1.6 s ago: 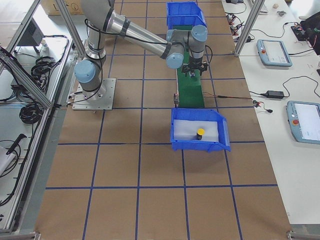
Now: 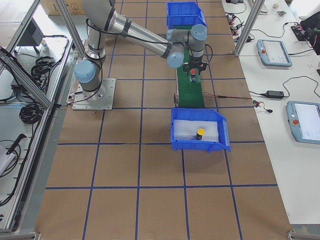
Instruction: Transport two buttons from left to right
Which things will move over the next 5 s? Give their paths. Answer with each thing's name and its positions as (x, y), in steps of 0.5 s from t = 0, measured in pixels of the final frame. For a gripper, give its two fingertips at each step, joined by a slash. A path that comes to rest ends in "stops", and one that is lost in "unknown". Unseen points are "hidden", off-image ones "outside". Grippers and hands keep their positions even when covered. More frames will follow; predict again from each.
red push button: (193, 76) (198, 77) (203, 79) (206, 96) (207, 110) (202, 119) (201, 121) stops
robot gripper: (190, 76)/(197, 76) (195, 78)/(201, 78) (199, 80)/(206, 80) (202, 97)/(209, 97) (203, 111)/(210, 111) (198, 119)/(205, 120) (198, 121)/(205, 122) (198, 122)/(206, 123) (197, 122)/(207, 124) (194, 107)/(209, 111) (191, 91)/(210, 96)

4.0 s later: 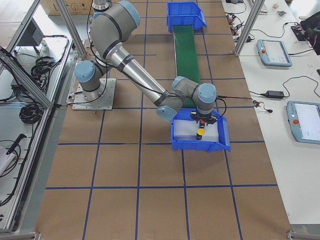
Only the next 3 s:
robot gripper: (198, 122)/(207, 125) (194, 107)/(208, 111) (191, 92)/(210, 97) (187, 58)/(205, 64) (182, 32)/(194, 40) (183, 32)/(189, 41) (185, 32)/(185, 42)

